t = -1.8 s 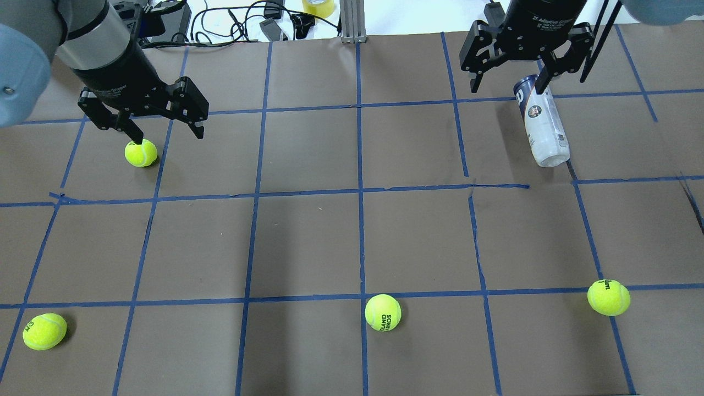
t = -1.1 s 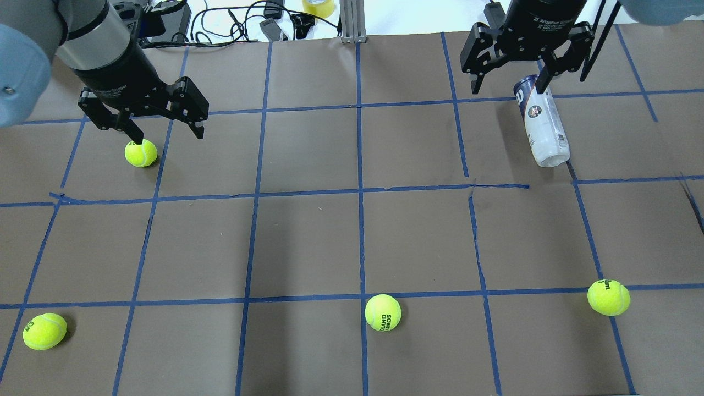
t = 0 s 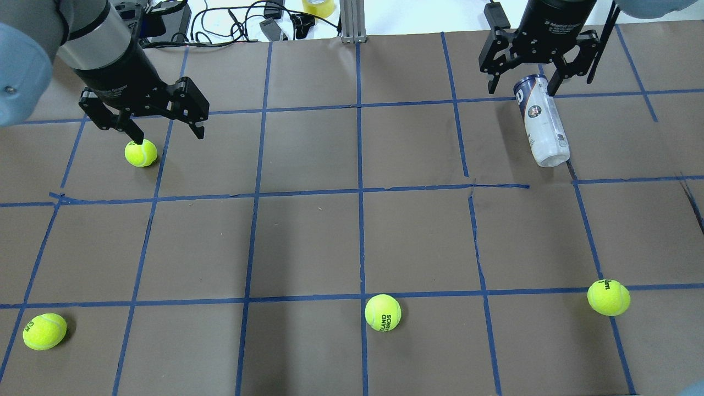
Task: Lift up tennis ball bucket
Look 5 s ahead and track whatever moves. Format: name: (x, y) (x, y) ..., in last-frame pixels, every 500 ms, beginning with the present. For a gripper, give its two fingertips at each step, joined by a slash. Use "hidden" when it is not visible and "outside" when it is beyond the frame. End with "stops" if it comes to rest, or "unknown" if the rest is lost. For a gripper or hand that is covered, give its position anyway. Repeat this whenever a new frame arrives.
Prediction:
white and navy tennis ball can: (541, 121) (541, 121) (541, 121) (542, 121) (545, 121) (546, 121) (544, 121) (537, 113) (489, 115) (430, 121) (370, 127)
robot's left gripper: (144, 141)/(200, 135) (144, 141)/(200, 135) (143, 140)/(199, 135) (144, 142)/(200, 136) (144, 142)/(200, 137) (144, 142)/(200, 137) (144, 142)/(200, 136) (145, 142)/(200, 136) (142, 142)/(198, 136) (121, 134)/(178, 127) (90, 121)/(147, 116)
robot's right gripper: (493, 91)/(548, 93) (527, 96)/(575, 100) (543, 105)/(588, 105) (536, 114)/(577, 112) (531, 121)/(570, 119) (526, 127)/(563, 125) (524, 129)/(560, 127) (523, 124)/(549, 123) (478, 113)/(503, 109) (398, 124)/(420, 112) (354, 140)/(367, 118)

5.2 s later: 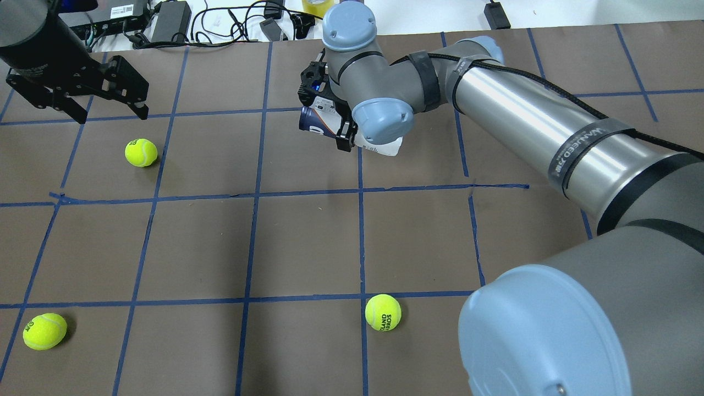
white and navy tennis ball can: (351, 129) (330, 143) (320, 147) (317, 144) stops
robot's left gripper: (87, 120)/(144, 115) (87, 120)/(144, 116) (88, 122)/(145, 118) (90, 123)/(146, 119) (93, 123)/(149, 118) (103, 121)/(157, 115) (111, 119)/(163, 113) (156, 117)/(199, 107) (200, 121)/(234, 107) (234, 127)/(261, 111) (253, 140)/(275, 123)
robot's right gripper: (350, 144)/(358, 120) (332, 158)/(330, 133) (326, 161)/(321, 136) (324, 161)/(320, 137) (322, 159)/(317, 127) (322, 145)/(316, 109) (358, 110)/(359, 71) (411, 86)/(429, 46) (427, 98)/(470, 71) (427, 94)/(482, 81) (429, 89)/(485, 79)

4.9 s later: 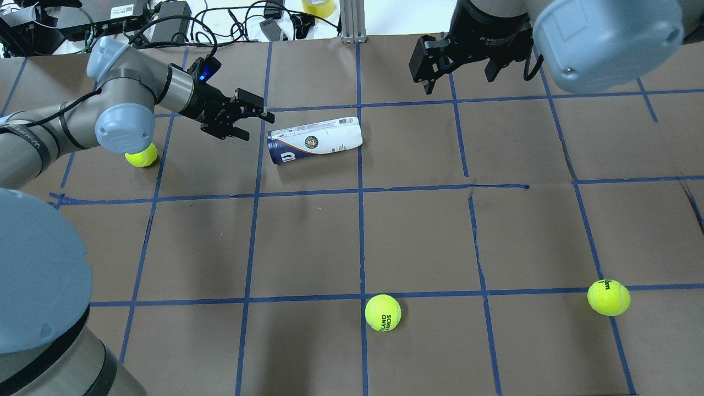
white and navy tennis ball can: (315, 140) (315, 140) (315, 140) (314, 140) (308, 135) (291, 112) (279, 106) (275, 114) (279, 127) (282, 128) (285, 128)
robot's left gripper: (249, 136)/(272, 120) (261, 146)/(282, 126) (269, 151)/(289, 130) (276, 152)/(290, 137) (282, 136)/(282, 136) (276, 94)/(276, 94) (277, 88)/(277, 88) (281, 100)/(281, 100) (287, 114)/(287, 114) (281, 118)/(297, 118) (262, 94)/(306, 93)

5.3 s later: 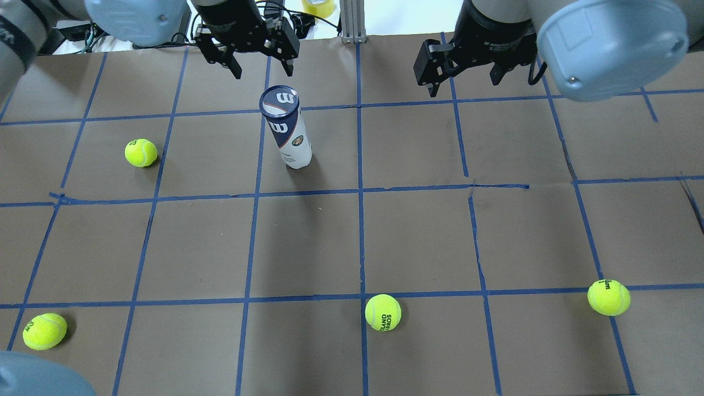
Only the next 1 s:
robot's left gripper: (239, 76)/(286, 73) (149, 76)/(202, 73) (108, 107)/(164, 104)

